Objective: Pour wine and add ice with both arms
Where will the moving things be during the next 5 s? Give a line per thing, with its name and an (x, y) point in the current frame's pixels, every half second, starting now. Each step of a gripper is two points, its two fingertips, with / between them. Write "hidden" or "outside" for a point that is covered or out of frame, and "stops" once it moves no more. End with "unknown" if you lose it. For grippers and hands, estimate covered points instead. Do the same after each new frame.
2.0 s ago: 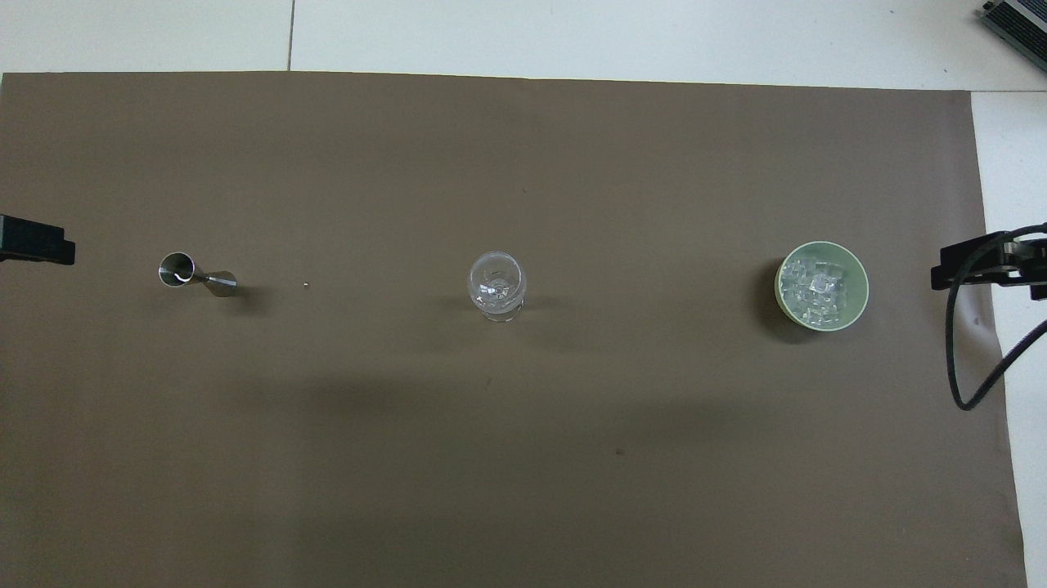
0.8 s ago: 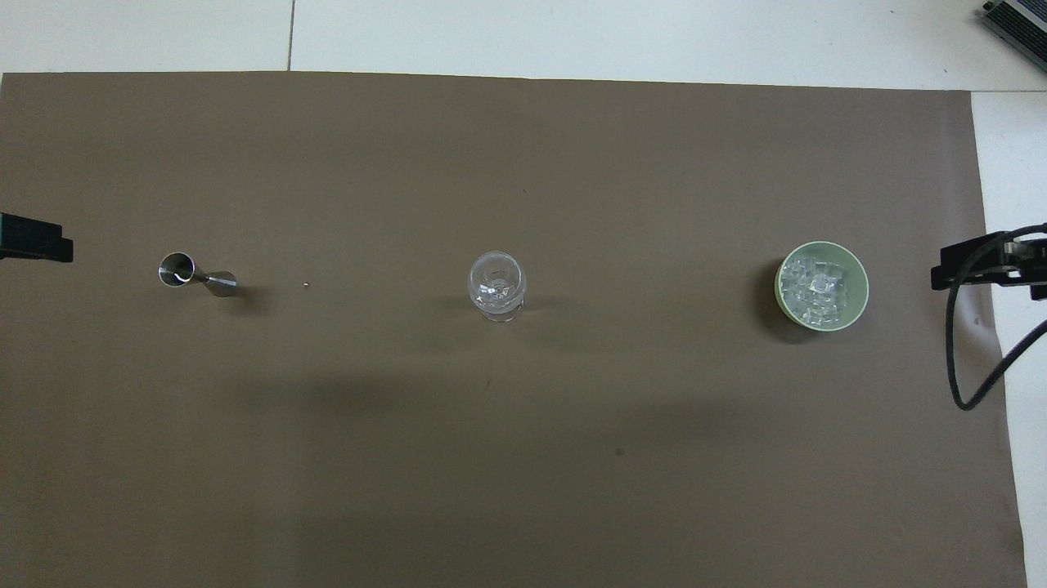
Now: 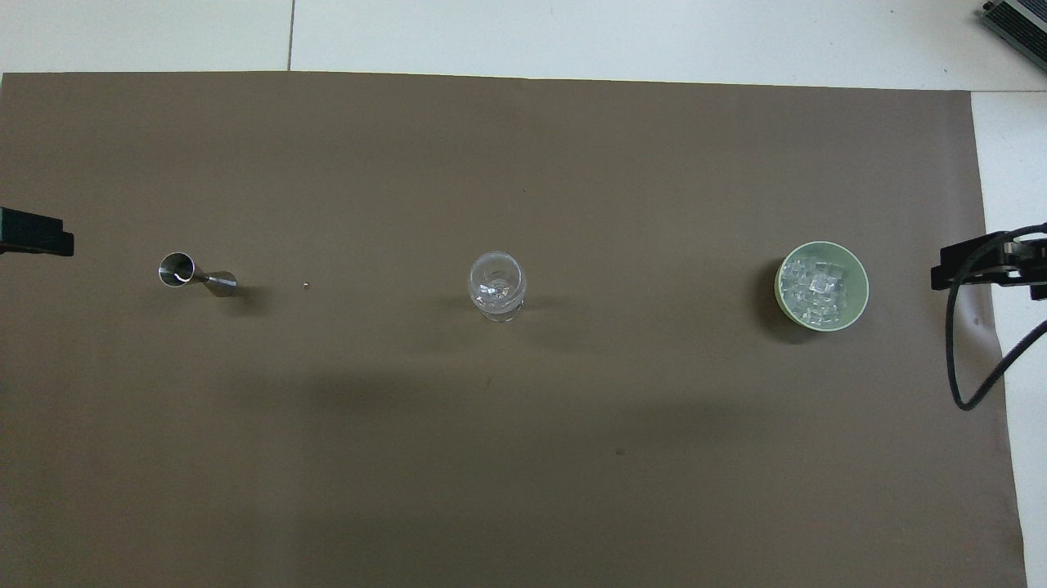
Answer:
robot's left gripper: (61, 244)/outside (63, 245)/outside (59, 242)/outside (61, 217)/outside (62, 208)/outside (68, 204)/(16, 250) (69, 205)/(40, 266) (71, 203)/(70, 272) (74, 229)/(93, 291) (101, 252)/(130, 305) (147, 272)/(179, 320)

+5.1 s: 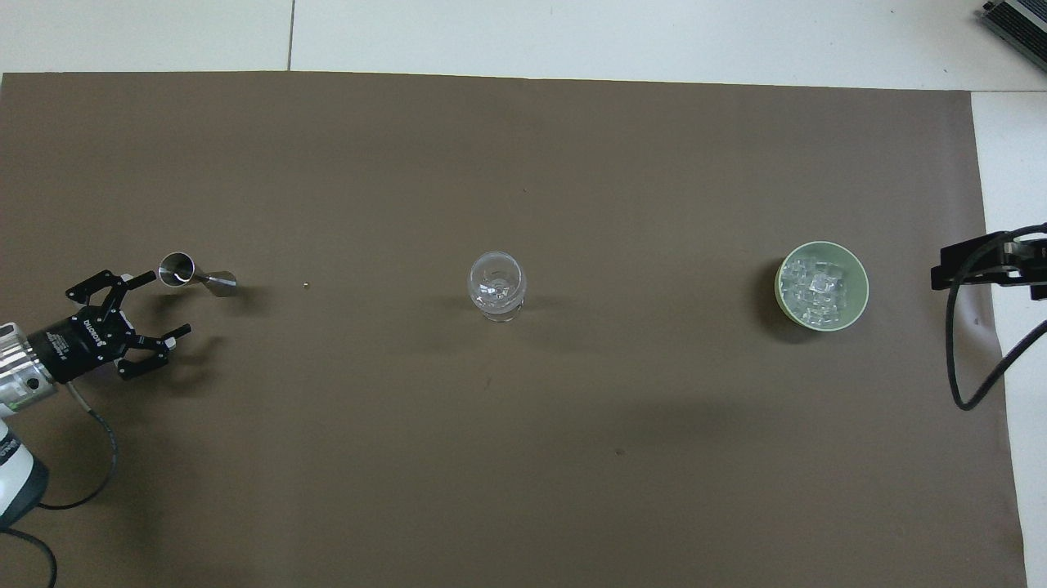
steel jigger: (196, 274) (196, 274) (196, 274) (196, 274) (196, 274) (196, 274) (195, 274) (189, 270) (184, 265) (159, 255) (141, 231)
robot's left gripper: (153, 275)/(187, 323) (168, 274)/(209, 316) (180, 258)/(226, 295) (176, 262)/(223, 296) (172, 257)/(217, 286) (176, 257)/(216, 281) (181, 256)/(216, 277) (193, 260)/(205, 267) (189, 258)/(201, 265) (162, 246)/(175, 253) (146, 218)/(160, 226)

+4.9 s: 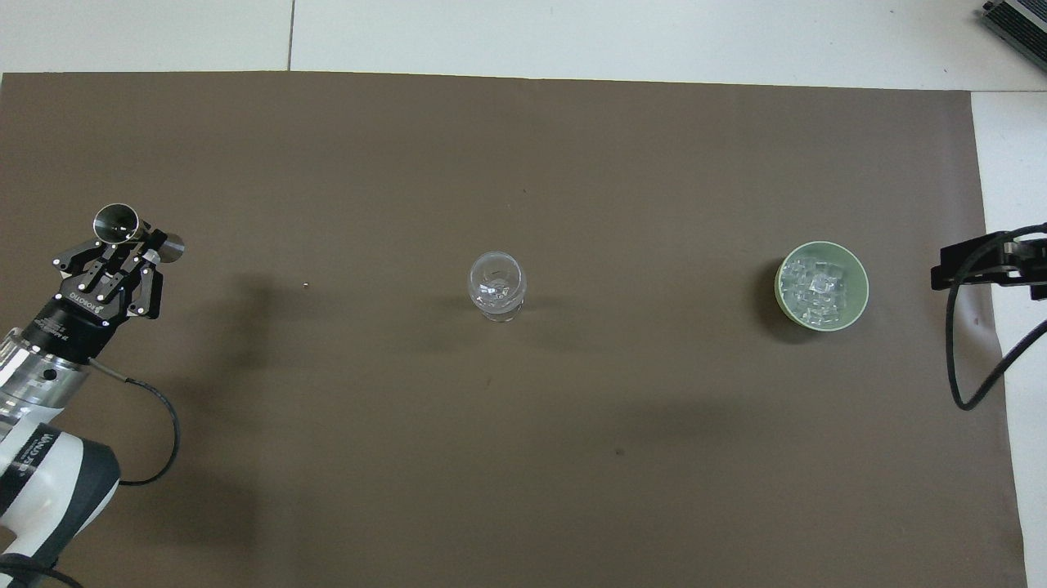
steel jigger: (136, 234) (174, 216) (270, 224) (370, 236) (412, 258) (430, 264) (439, 256) (427, 242) (433, 232) (434, 231) (438, 244)
robot's left gripper: (142, 222)/(156, 230) (176, 201)/(190, 211) (281, 209)/(295, 222) (371, 223)/(385, 237) (411, 245)/(423, 258) (427, 255)/(437, 269) (427, 229)/(435, 243) (419, 221)/(425, 235) (427, 207)/(431, 221) (432, 209)/(433, 223) (437, 221)/(434, 234)

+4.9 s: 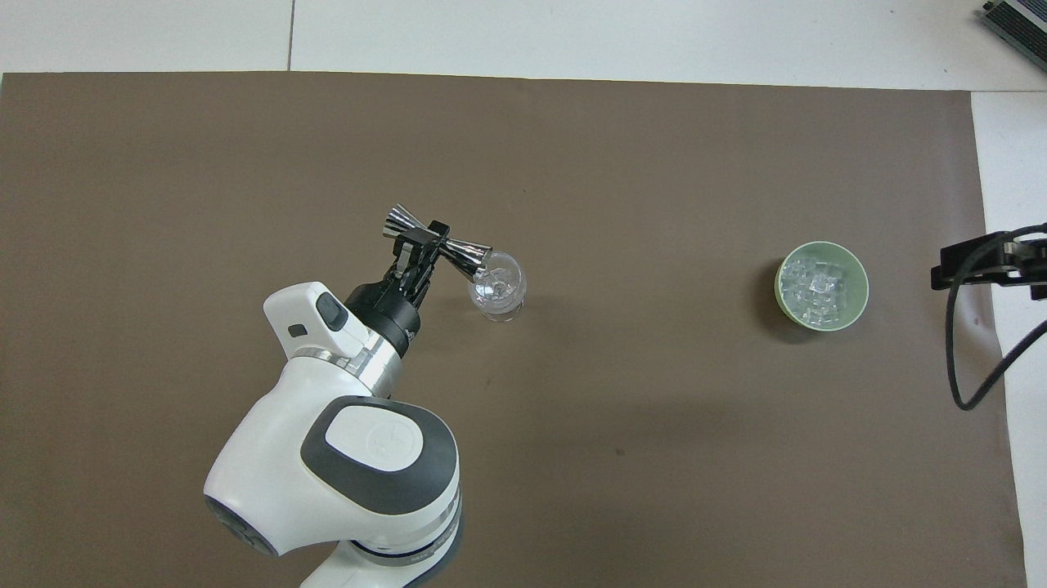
steel jigger: (438, 243) (438, 248) (429, 245) (388, 220) (326, 182) (259, 170) (188, 194) (137, 228) (131, 248) (148, 257) (155, 259)
robot's left gripper: (439, 221)/(437, 233) (441, 228)/(437, 239) (438, 230)/(436, 242) (392, 206)/(397, 220) (309, 162)/(321, 176) (250, 156)/(265, 168) (190, 187)/(206, 196) (142, 218)/(156, 225) (135, 239)/(147, 244) (152, 247)/(164, 251) (163, 250)/(174, 254)
robot's right gripper: (1032, 288)/(939, 279) (1032, 288)/(939, 279) (1032, 288)/(939, 279) (1032, 288)/(939, 279) (1032, 288)/(939, 279) (1032, 288)/(939, 279) (1032, 288)/(939, 279) (1000, 290)/(917, 285) (928, 274)/(857, 274) (880, 265)/(816, 265) (855, 274)/(798, 274)

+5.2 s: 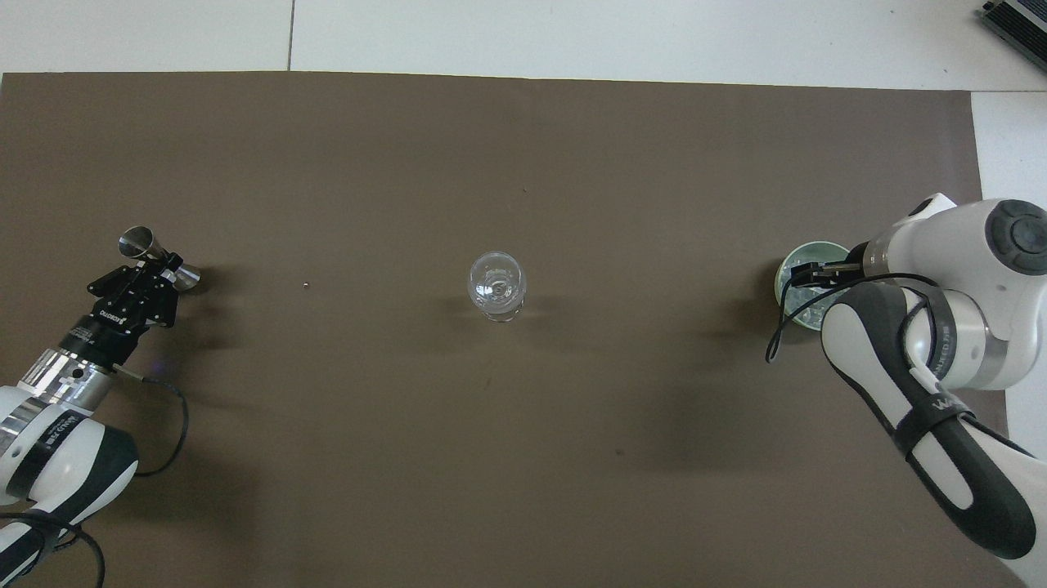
steel jigger: (157, 260) (162, 269) (162, 269) (162, 269) (146, 266) (131, 265) stops
robot's left gripper: (163, 250)/(174, 254) (154, 249)/(176, 258) (137, 250)/(181, 267) (130, 246)/(178, 265) (92, 232)/(144, 260) (63, 210)/(120, 245) (77, 220)/(130, 259) (88, 240)/(128, 282) (59, 231)/(90, 273) (88, 240)/(112, 280) (90, 245)/(112, 283)
robot's right gripper: (848, 280)/(794, 280) (834, 281)/(798, 281) (831, 281)/(801, 281) (823, 281)/(809, 281) (853, 262)/(837, 262) (853, 261)/(835, 260) (775, 264)/(756, 260) (652, 280)/(633, 273) (574, 289)/(556, 281) (519, 294)/(501, 288) (504, 258)/(486, 253)

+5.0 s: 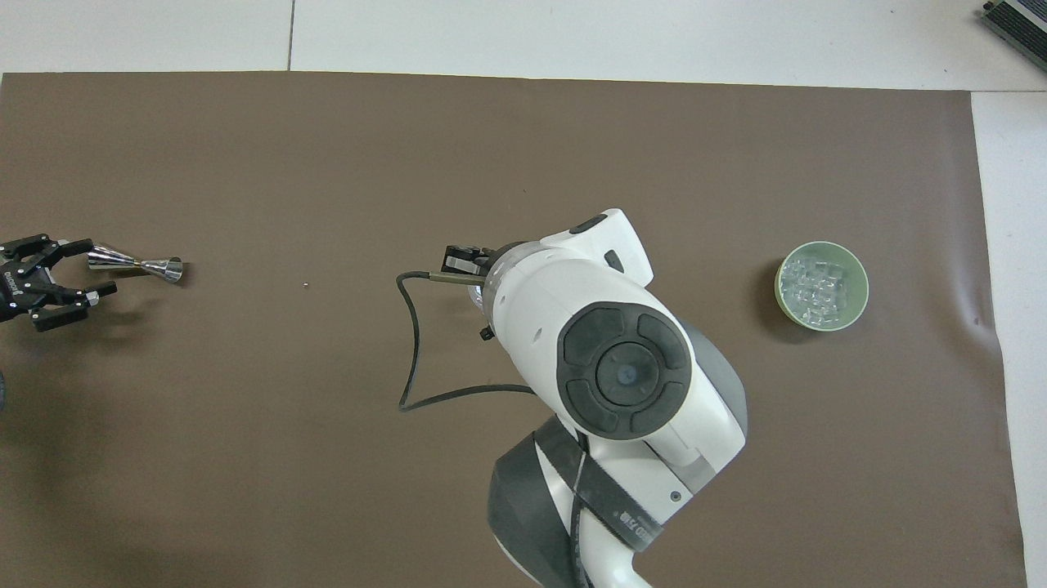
steel jigger: (134, 265) (138, 269) (135, 262) (126, 249) (107, 245) (118, 250) (128, 250) (137, 250) (144, 252) (145, 255) (144, 261)
robot's left gripper: (90, 245)/(112, 283) (102, 259)/(120, 291) (115, 270)/(121, 279) (102, 264)/(104, 267) (73, 257)/(74, 260) (81, 252)/(82, 256) (92, 249)/(92, 253) (106, 245)/(105, 249) (123, 243)/(119, 253) (128, 228)/(113, 265) (112, 227)/(92, 269)
robot's right gripper: (504, 257)/(486, 253) (497, 250)/(480, 247) (494, 256)/(477, 253) (497, 259)/(480, 256) (498, 258)/(480, 255) (517, 262)/(463, 253) (550, 247)/(478, 231) (664, 218)/(586, 199) (726, 219)/(643, 195) (811, 213)/(727, 173) (947, 233)/(863, 188)

